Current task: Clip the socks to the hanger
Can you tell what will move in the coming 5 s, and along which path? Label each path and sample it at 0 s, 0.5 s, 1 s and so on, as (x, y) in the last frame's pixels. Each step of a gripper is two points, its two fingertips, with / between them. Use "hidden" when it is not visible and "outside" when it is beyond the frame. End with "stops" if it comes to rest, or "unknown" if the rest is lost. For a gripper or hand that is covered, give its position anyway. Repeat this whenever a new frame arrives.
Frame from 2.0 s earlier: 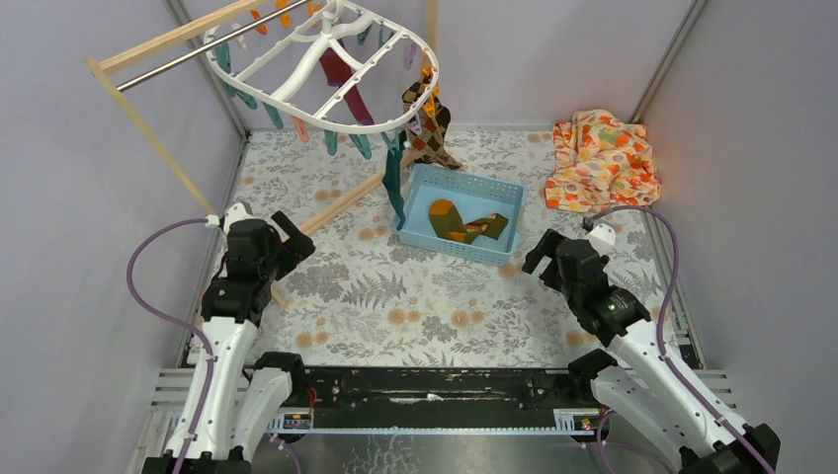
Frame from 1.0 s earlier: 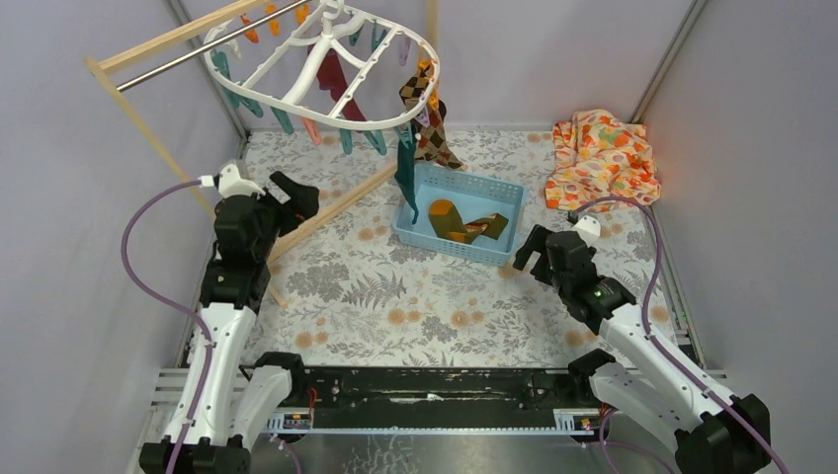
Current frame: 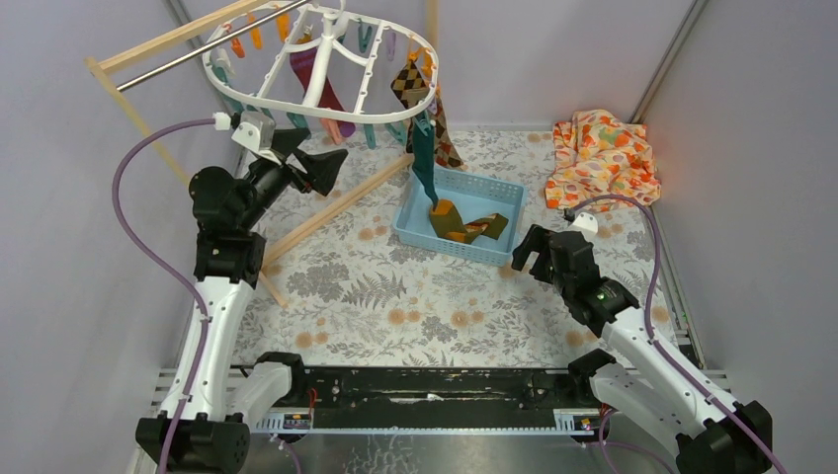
maroon and purple sock: (319, 86) (319, 86) (322, 85) (323, 83) (323, 80) (319, 83) (313, 86) (304, 88) stops
brown argyle sock: (424, 113) (424, 113) (424, 112) (423, 112) (423, 114) (421, 114) (417, 114) (408, 114) (398, 114) stops
robot's left gripper: (311, 129)/(346, 147) (310, 122)/(332, 132) (300, 127)/(334, 140) (294, 126)/(332, 139) (292, 129)/(331, 140) (301, 131)/(338, 144) (312, 126)/(348, 145) (317, 116)/(351, 140) (300, 105)/(338, 129) (293, 96)/(332, 116) (307, 101)/(328, 112)
robot's right gripper: (516, 251)/(549, 261) (514, 254)/(546, 263) (444, 196)/(478, 188) (374, 131)/(390, 126) (371, 132)/(381, 129) (389, 110)/(399, 108) (403, 98)/(412, 97) (406, 101)/(415, 100) stops

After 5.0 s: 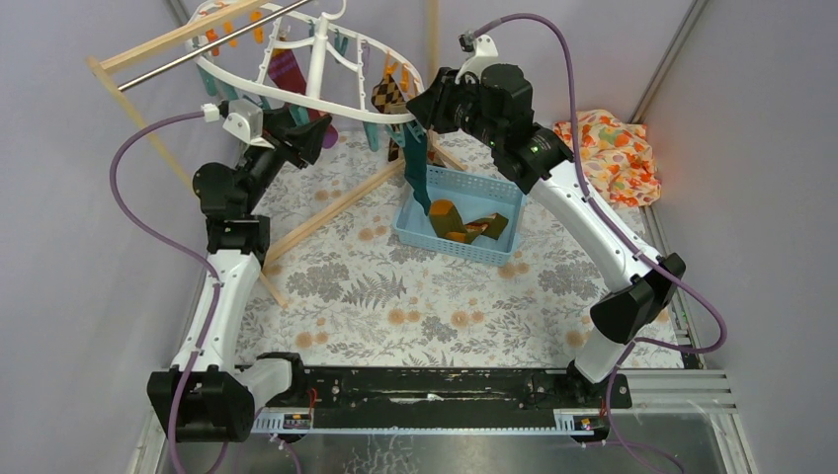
white round clip hanger: (306, 67) (309, 66) (311, 64) (313, 64) (315, 65) (318, 65) (320, 65) (322, 64) (324, 63) stops
maroon and purple sock: (299, 90) (302, 84) (307, 77) (310, 72) (325, 74) (341, 76) (352, 72) (356, 62) (360, 52) (369, 56) (378, 65)
dark teal sock: (416, 170) (419, 166) (421, 161) (418, 164) (411, 174) (403, 183) (392, 188) (376, 189) (360, 191) (346, 192) (340, 196)
brown argyle sock: (394, 111) (401, 110) (409, 108) (415, 109) (420, 115) (426, 123) (425, 132) (418, 146) (410, 160) (404, 166) (399, 169)
robot's left gripper: (309, 102)/(328, 112) (307, 107)/(336, 125) (304, 109)/(339, 131) (281, 114)/(320, 123) (240, 154)/(284, 151) (304, 153)/(338, 169) (301, 133)/(338, 150) (298, 129)/(336, 146) (293, 130)/(332, 144) (283, 130)/(323, 141) (283, 131)/(323, 139)
robot's right gripper: (409, 104)/(417, 103) (409, 105)/(417, 104) (408, 106)/(416, 105) (408, 110)/(416, 109) (400, 113)/(412, 112) (378, 122)/(391, 119) (394, 123)/(407, 120) (342, 123)/(353, 119) (323, 143)/(335, 140) (365, 133)/(377, 131) (383, 120)/(395, 119)

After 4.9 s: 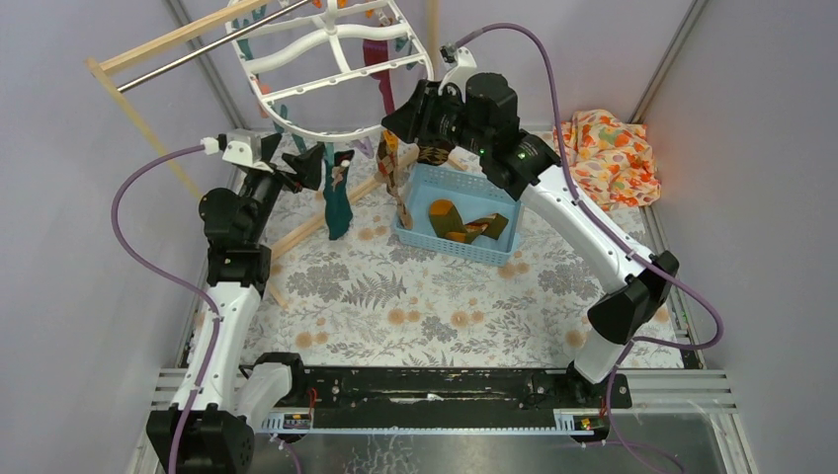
maroon and purple sock: (378, 64) (377, 68) (368, 73) (324, 84) (291, 92) (289, 89) (287, 86) (285, 83) (294, 86) (296, 92) (299, 94)
dark teal sock: (337, 195) (360, 199) (385, 197) (421, 164) (448, 139) (447, 136) (447, 132) (447, 129) (451, 124) (453, 124) (452, 132)
brown argyle sock: (397, 170) (413, 163) (423, 150) (404, 115) (389, 87) (386, 83) (382, 80) (379, 77) (389, 74) (389, 78) (393, 81)
robot's left gripper: (282, 132)/(322, 141) (302, 116)/(337, 128) (342, 125)/(371, 146) (379, 140)/(404, 166) (343, 147)/(378, 174) (334, 163)/(370, 184) (326, 163)/(363, 182) (328, 163)/(364, 182) (329, 165)/(365, 184) (331, 165)/(367, 183) (339, 128)/(373, 147)
robot's right gripper: (383, 121)/(395, 120) (400, 133)/(412, 131) (414, 125)/(427, 122) (412, 126)/(429, 124) (386, 132)/(405, 131) (377, 117)/(396, 112) (365, 130)/(383, 124) (363, 129)/(381, 118) (368, 129)/(377, 122) (373, 133)/(380, 127) (380, 130)/(386, 124)

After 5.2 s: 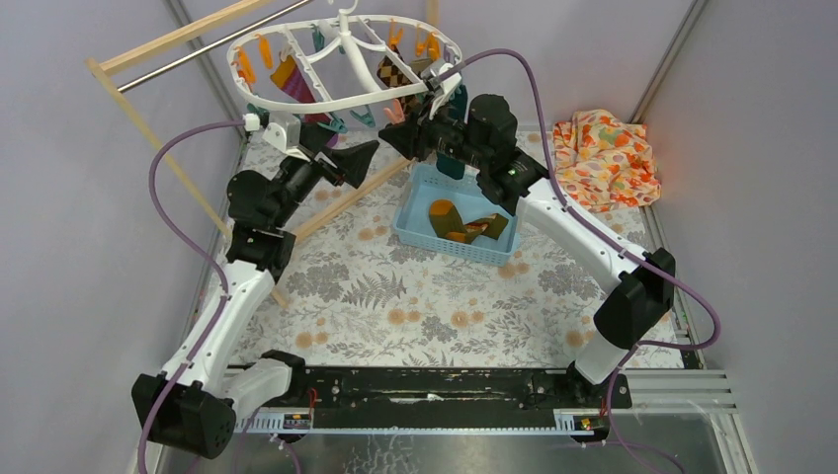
white round clip hanger: (344, 67) (345, 64) (345, 61) (343, 59) (342, 58) (342, 58) (343, 59) (345, 60) (324, 59) (295, 60) (300, 59)
maroon and purple sock: (301, 94) (308, 91) (315, 87) (317, 82) (318, 80) (314, 81) (314, 81) (315, 80) (272, 86) (232, 93) (246, 78)
dark teal sock: (452, 136) (453, 138) (455, 140) (455, 137) (451, 132) (449, 131) (448, 130) (449, 130) (421, 120) (392, 112) (406, 125)
brown argyle sock: (395, 82) (403, 81) (411, 79) (414, 79) (414, 80) (415, 85) (414, 87) (413, 85) (378, 83) (331, 80) (350, 80)
robot's left gripper: (342, 120)/(376, 138) (341, 111)/(376, 130) (333, 108)/(371, 129) (307, 93)/(347, 106) (299, 102)/(336, 105) (319, 107)/(353, 111) (326, 101)/(358, 104) (322, 99)/(352, 101) (347, 102)/(352, 103) stops
robot's right gripper: (380, 132)/(387, 127) (378, 147)/(397, 128) (387, 144)/(407, 123) (397, 158)/(417, 139) (404, 158)/(425, 140) (408, 163)/(428, 145) (410, 162)/(431, 144) (410, 165)/(431, 148) (411, 171)/(431, 154) stops

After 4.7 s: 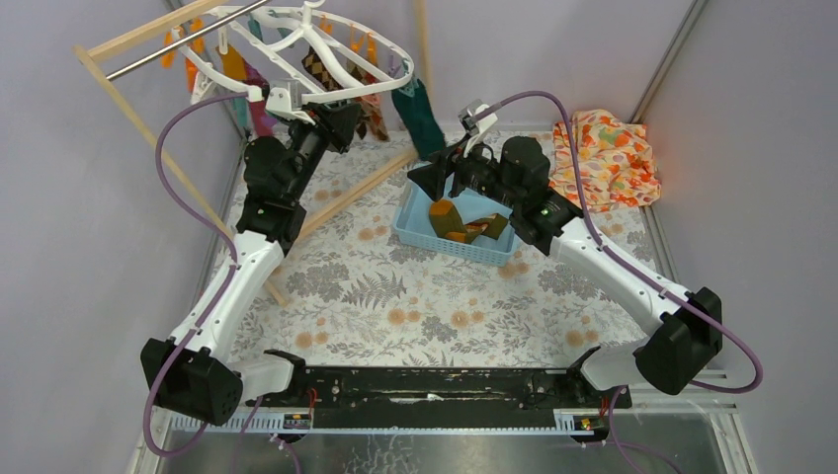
white round clip hanger: (296, 59) (304, 59) (318, 68) (319, 67) (320, 67) (321, 67) (323, 65) (328, 64) (333, 63) (337, 57) (339, 53)
maroon and purple sock: (247, 90) (245, 67) (273, 80) (265, 75) (273, 78) (274, 77) (273, 79) (284, 79) (299, 79) stops
dark teal sock: (419, 120) (396, 128) (433, 130) (430, 130) (437, 128) (436, 127) (437, 128) (443, 132) (448, 135) (447, 129) (446, 125)
brown argyle sock: (340, 84) (357, 77) (382, 92) (375, 86) (375, 86) (379, 85) (376, 84) (386, 80) (396, 76) (399, 71) (401, 67)
robot's left gripper: (347, 100)/(355, 101) (353, 104)/(360, 105) (358, 115)/(364, 116) (356, 116)/(361, 117) (356, 116)/(361, 116) (355, 115)/(361, 116) (355, 115)/(361, 115) (353, 114)/(360, 115) (340, 116)/(363, 118) (301, 106)/(331, 99) (293, 119)/(317, 105)
robot's right gripper: (409, 172)/(429, 156) (406, 175)/(424, 162) (398, 172)/(414, 160) (382, 150)/(391, 143) (365, 139)/(375, 131) (355, 144)/(365, 135) (352, 139)/(357, 135) stops

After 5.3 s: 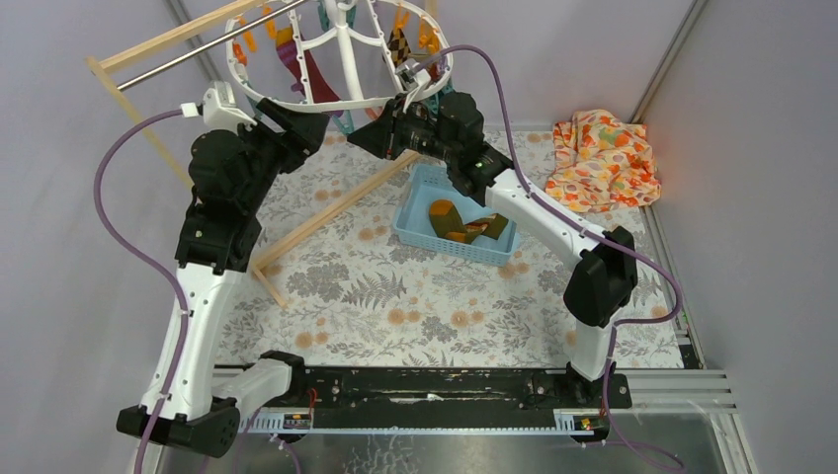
robot's left gripper: (305, 130)/(326, 114) (322, 139)/(341, 122) (331, 120)/(350, 104) (339, 121)/(360, 108) (333, 116)/(355, 105) (337, 116)/(351, 110) (339, 115)/(348, 111) (340, 115)/(348, 112) (343, 118)/(351, 116) (344, 119)/(352, 117) (344, 124)/(352, 123)
robot's right gripper: (349, 137)/(352, 135) (349, 137)/(352, 134) (348, 136)/(351, 134) (347, 136)/(350, 134) (347, 136)/(350, 134) (348, 136)/(351, 134) (348, 136)/(351, 134) (347, 137)/(352, 133) (351, 150)/(367, 140) (390, 168)/(407, 156) (424, 208)/(443, 198)

